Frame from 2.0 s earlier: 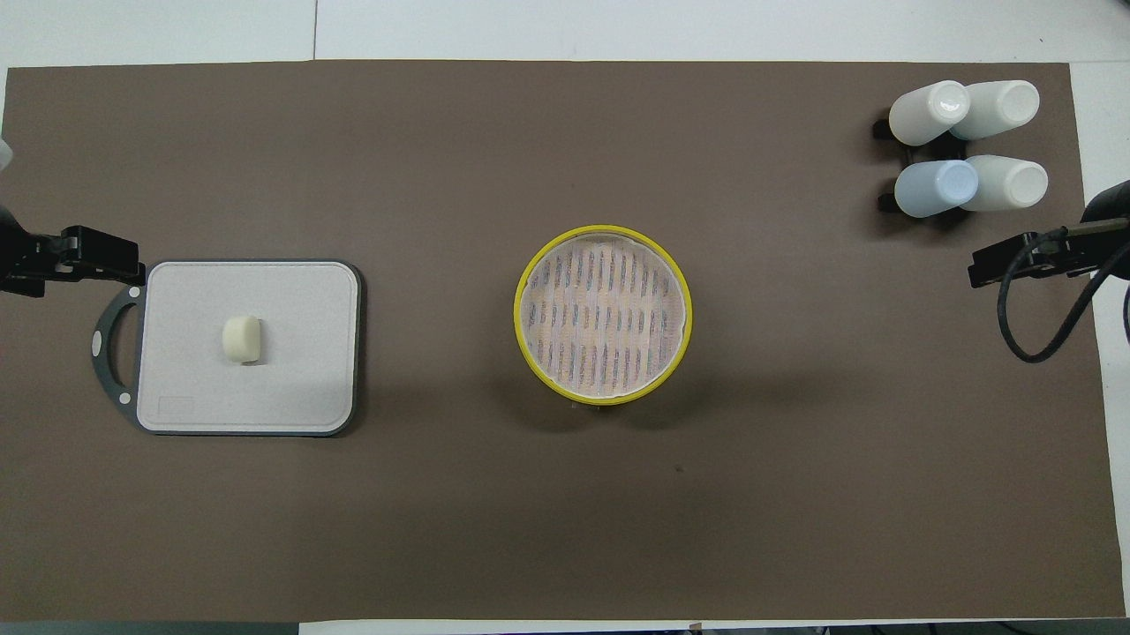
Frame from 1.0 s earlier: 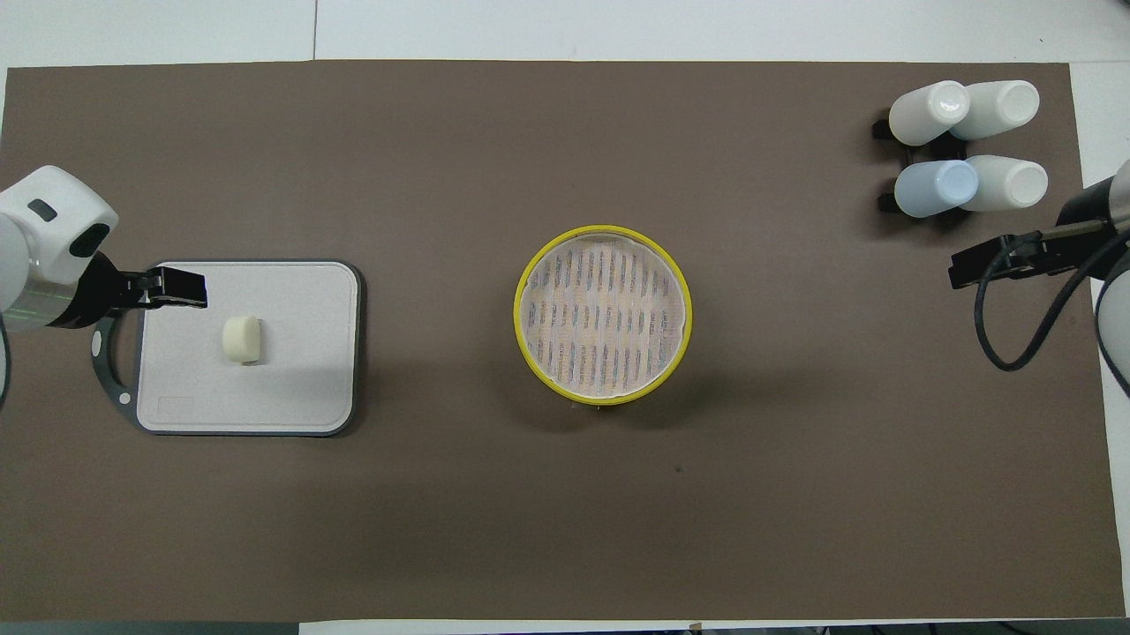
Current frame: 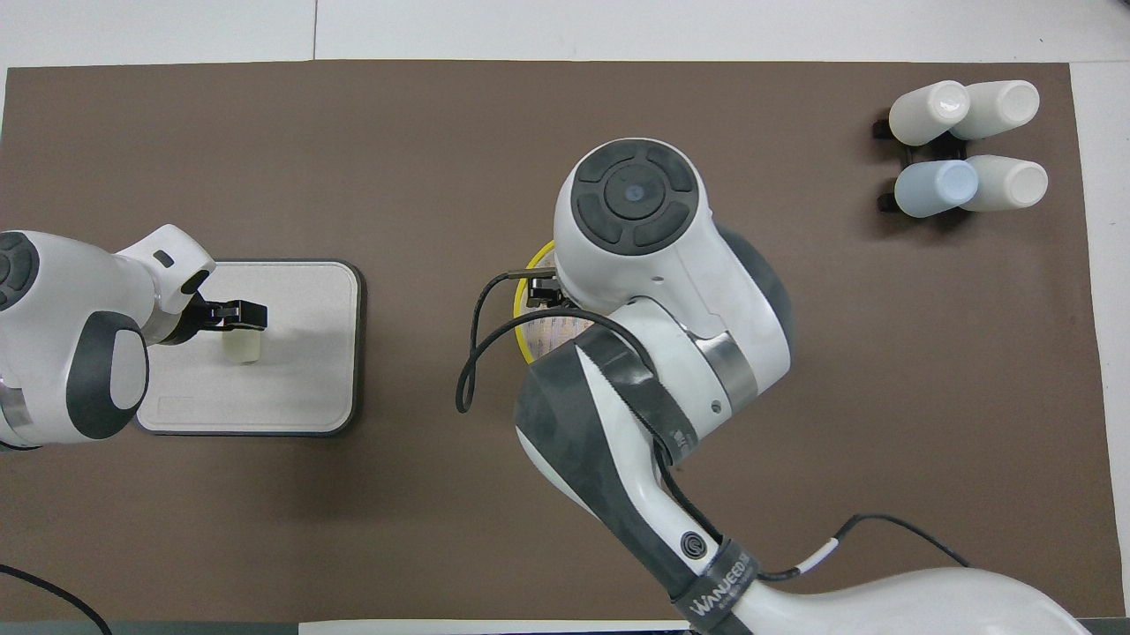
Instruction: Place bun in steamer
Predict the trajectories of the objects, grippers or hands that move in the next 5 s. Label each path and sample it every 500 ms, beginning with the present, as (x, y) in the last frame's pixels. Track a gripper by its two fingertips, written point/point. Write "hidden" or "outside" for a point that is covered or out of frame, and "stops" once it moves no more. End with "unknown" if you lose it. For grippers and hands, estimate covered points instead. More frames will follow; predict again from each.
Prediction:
small white bun: (244, 339) (244, 339) (241, 337) (234, 327) (242, 305) (343, 289) (496, 302) hidden hidden hidden hidden
translucent steamer lid with yellow rim: (602, 314) (602, 314) (602, 314) (608, 313) (634, 310) hidden (862, 169) hidden hidden hidden (855, 199)
robot's left gripper: (257, 321)/(194, 325) (263, 331)/(208, 334) (262, 336)/(221, 338) (245, 324)/(217, 326) (254, 298)/(225, 303) (360, 272)/(329, 284) (524, 290)/(495, 305) (610, 314)/(584, 328) (603, 316)/(579, 329) (603, 311)/(575, 326) (612, 290)/(556, 321)
robot's right gripper: (639, 299)/(563, 300) (567, 311)/(499, 309) (554, 311)/(491, 310) (543, 319)/(516, 319) (551, 299)/(544, 299) (684, 209)/(676, 210) (764, 192)/(756, 193) (774, 205)/(766, 207) (774, 204)/(766, 205) stops

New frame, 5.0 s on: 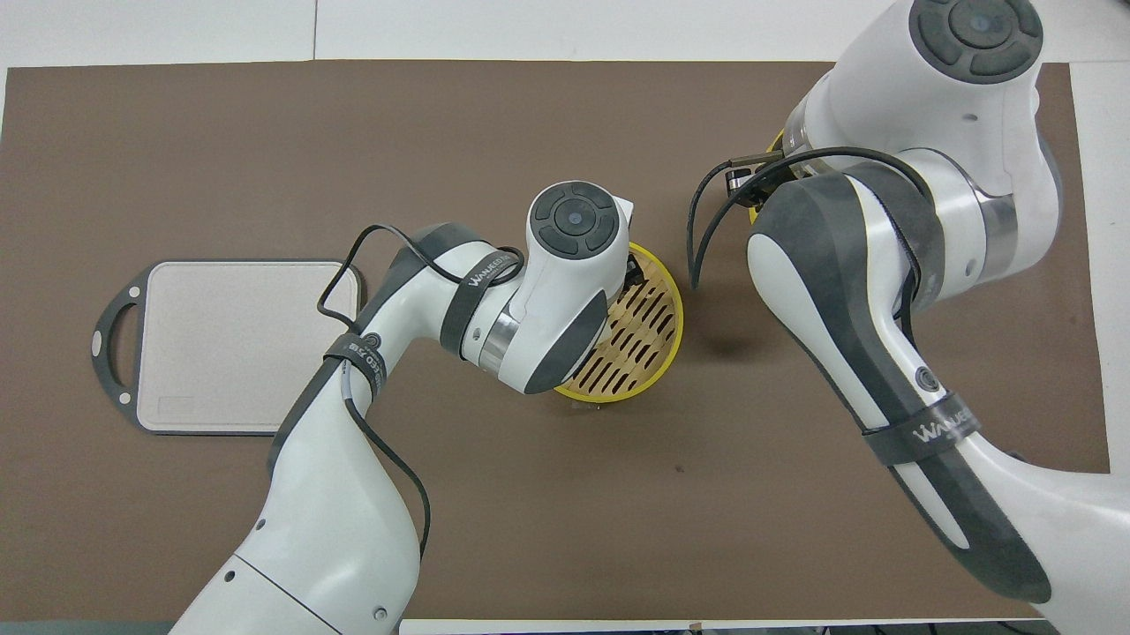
translucent steamer lid with yellow rim: (855, 199) (851, 201) (800, 229) (666, 274) (617, 288) (610, 300) (604, 307) stops
robot's left gripper: (612, 290)/(556, 321) (502, 229)/(441, 275) (223, 211)/(145, 253) (149, 288)/(56, 313) (144, 308)/(50, 328) (140, 292)/(44, 305) (148, 294)/(53, 305) (153, 301)/(57, 310) (144, 301)/(47, 312) (146, 298)/(49, 308) (155, 299)/(59, 307)
robot's right gripper: (766, 202)/(758, 203) (744, 202)/(736, 203) (652, 240)/(644, 240) (568, 265)/(561, 264) (535, 274)/(527, 273) (529, 290)/(522, 289) (520, 298)/(512, 297) (520, 300)/(513, 299) (529, 297)/(503, 294) (724, 216)/(641, 212) (967, 210)/(879, 223)

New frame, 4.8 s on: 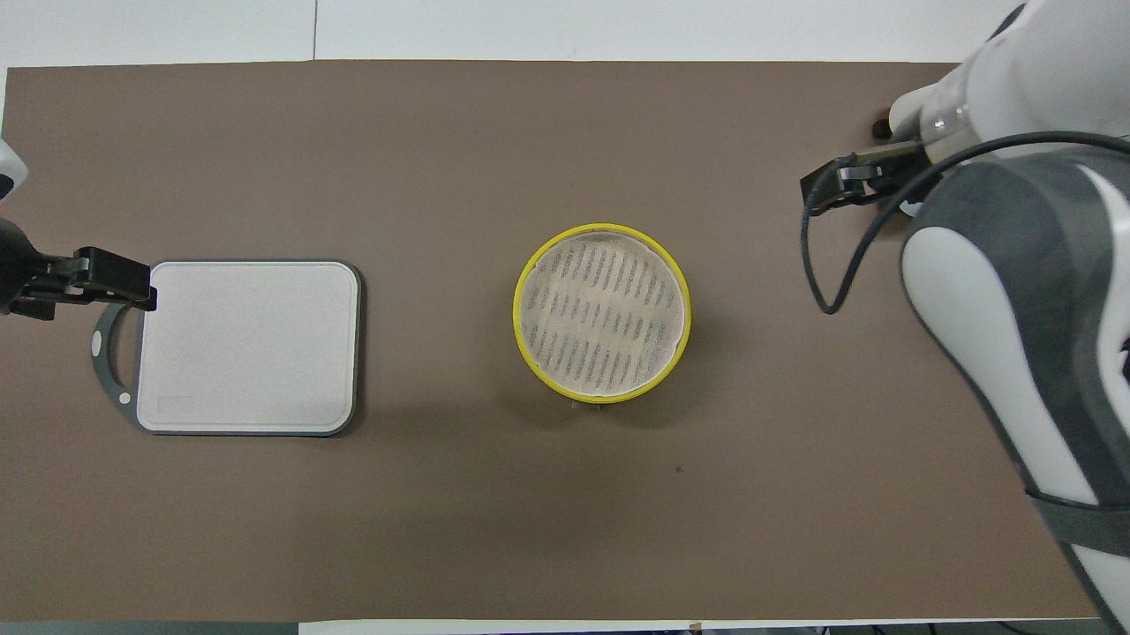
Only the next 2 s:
robot's left gripper: (148, 298)/(51, 308) (172, 299)/(76, 304) stops
robot's right gripper: (910, 195)/(822, 207) (1003, 234)/(917, 244) (1024, 258)/(938, 265) (1030, 260)/(946, 264) (1034, 258)/(949, 261)

